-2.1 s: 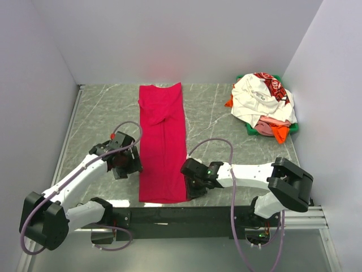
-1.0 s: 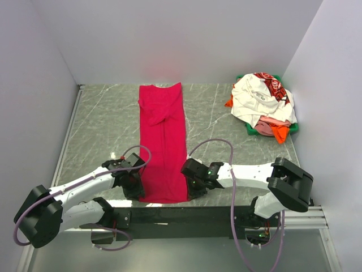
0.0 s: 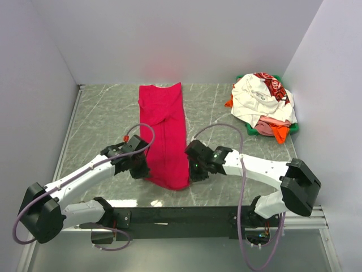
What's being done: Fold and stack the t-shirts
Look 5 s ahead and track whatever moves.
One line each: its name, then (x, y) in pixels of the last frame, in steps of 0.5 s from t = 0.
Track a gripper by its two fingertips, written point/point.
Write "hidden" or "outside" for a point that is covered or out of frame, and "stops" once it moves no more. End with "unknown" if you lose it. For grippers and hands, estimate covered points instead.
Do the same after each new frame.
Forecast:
red t-shirt: (163, 137) (163, 130) (163, 125) (162, 122) stops
robot's left gripper: (149, 176)/(149, 176) (148, 157)/(148, 157) (145, 138)/(145, 138) (145, 130)/(145, 130) (144, 127)/(145, 125) (137, 131)/(147, 124) (136, 144)/(144, 137) (134, 149)/(143, 143) (133, 151)/(142, 146) (132, 156)/(141, 151) (134, 157)/(141, 152)
robot's right gripper: (190, 181)/(190, 181) (187, 154)/(187, 154) (184, 135)/(184, 135) (184, 125)/(184, 125) (182, 121)/(186, 122) (184, 124)/(192, 125) (188, 143)/(195, 143) (183, 148)/(189, 148) (185, 153)/(190, 153) (186, 154)/(186, 154) (186, 154)/(186, 154)

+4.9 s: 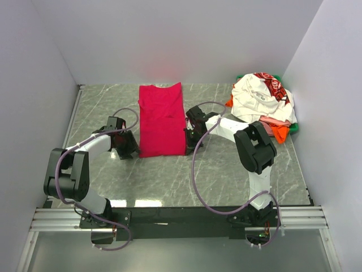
red t-shirt: (162, 121) (162, 121) (162, 121) (162, 121) (162, 121) (163, 123) (165, 131) (165, 141) (167, 141) (167, 139) (167, 138)
robot's left gripper: (133, 157)/(141, 152) (137, 158)/(144, 154) (142, 156)/(143, 156) (142, 156)/(142, 156) (140, 156)/(140, 156) (139, 153)/(139, 153) (138, 157)/(138, 157) (136, 161)/(136, 161) (141, 153)/(141, 153) (142, 138)/(142, 138) (141, 129)/(141, 129)
robot's right gripper: (186, 154)/(186, 154) (186, 154)/(186, 154) (186, 154)/(186, 154) (187, 154)/(187, 154) (188, 154)/(188, 154) (190, 152)/(190, 152) (192, 159)/(192, 159) (196, 162)/(196, 162) (198, 150)/(198, 150) (195, 133)/(195, 133) (191, 121)/(191, 121)

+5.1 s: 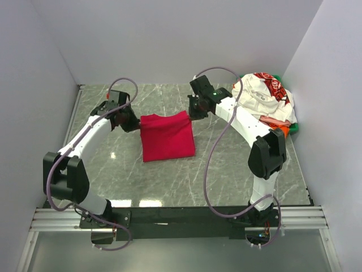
red t-shirt: (167, 137) (167, 135) (166, 132) (166, 131) (166, 131) (166, 131) (166, 131) (167, 130) (157, 125) (136, 117) (118, 109)
robot's left gripper: (141, 127)/(141, 127) (140, 121)/(140, 121) (142, 119)/(142, 119) (133, 116)/(143, 107) (137, 136)/(146, 129) (139, 139)/(148, 132) (141, 135)/(147, 130) (156, 131)/(156, 131) (147, 125)/(147, 125) (118, 116)/(118, 116) (101, 108)/(101, 108)
robot's right gripper: (191, 119)/(191, 119) (188, 113)/(188, 113) (188, 111)/(188, 111) (181, 104)/(191, 105) (183, 119)/(190, 119) (179, 131)/(185, 131) (182, 139)/(187, 139) (182, 140)/(188, 139) (186, 134)/(195, 134) (195, 121)/(204, 122) (195, 115)/(204, 115)

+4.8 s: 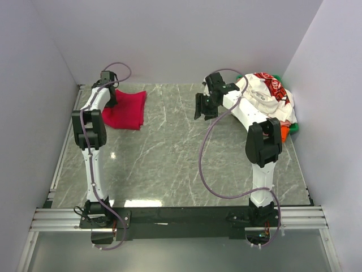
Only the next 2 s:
red t-shirt: (124, 110) (109, 107) (101, 106) stops
robot's left gripper: (109, 108)/(109, 108) (93, 108)/(93, 108) (78, 109)/(89, 106) (71, 93)/(89, 86) (110, 118)/(128, 110)
robot's right gripper: (195, 119)/(204, 119) (195, 114)/(204, 115) (195, 114)/(204, 115) (197, 118)/(207, 119) (206, 126)/(215, 127)

